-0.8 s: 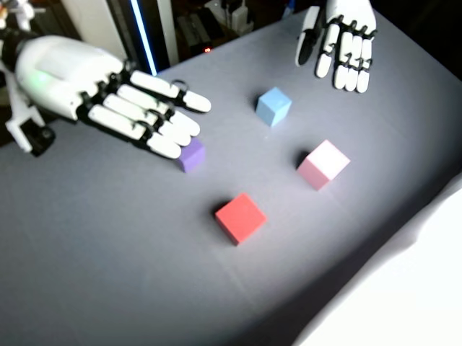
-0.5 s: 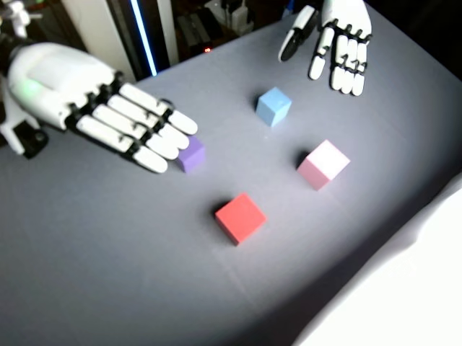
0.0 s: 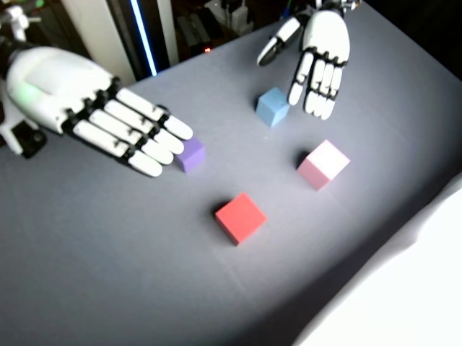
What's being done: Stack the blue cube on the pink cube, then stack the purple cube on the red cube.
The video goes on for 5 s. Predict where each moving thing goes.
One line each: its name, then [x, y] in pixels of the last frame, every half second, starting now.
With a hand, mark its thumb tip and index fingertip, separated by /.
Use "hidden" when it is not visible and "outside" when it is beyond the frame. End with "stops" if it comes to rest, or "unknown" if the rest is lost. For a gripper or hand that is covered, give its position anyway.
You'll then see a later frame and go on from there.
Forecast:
light blue cube: [274, 107] [272, 105] [297, 104] [321, 116] [332, 139] [329, 146] [330, 148] stops
left robot hand: [134, 119]/[191, 136] [134, 120]/[191, 136] [133, 120]/[190, 137] [132, 122]/[189, 140] [132, 126]/[189, 144] [137, 123]/[191, 142] [146, 115]/[193, 137] [156, 112]/[195, 136] [165, 128]/[205, 148] [176, 142]/[220, 159] [196, 153]/[236, 167]
right robot hand: [260, 64]/[292, 103] [260, 92]/[275, 127] [288, 88]/[300, 126] [312, 100]/[326, 137] [321, 125]/[343, 156] [315, 124]/[350, 150] [312, 105]/[365, 130] [309, 79]/[372, 98] [309, 50]/[361, 56] [307, 38]/[357, 42] [307, 42]/[353, 48]

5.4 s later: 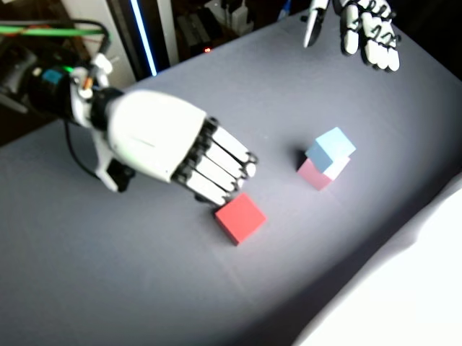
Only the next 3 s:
left robot hand: [212, 162]/[248, 174] [221, 173]/[255, 189] [230, 184]/[261, 205] [237, 192]/[269, 219] [239, 185]/[287, 228] [231, 160]/[285, 201] [220, 132]/[271, 166]
right robot hand: [306, 46]/[351, 53] [303, 48]/[349, 57] [300, 49]/[347, 61] [298, 51]/[345, 64] [299, 52]/[346, 65] [298, 50]/[345, 63] [297, 48]/[344, 61]

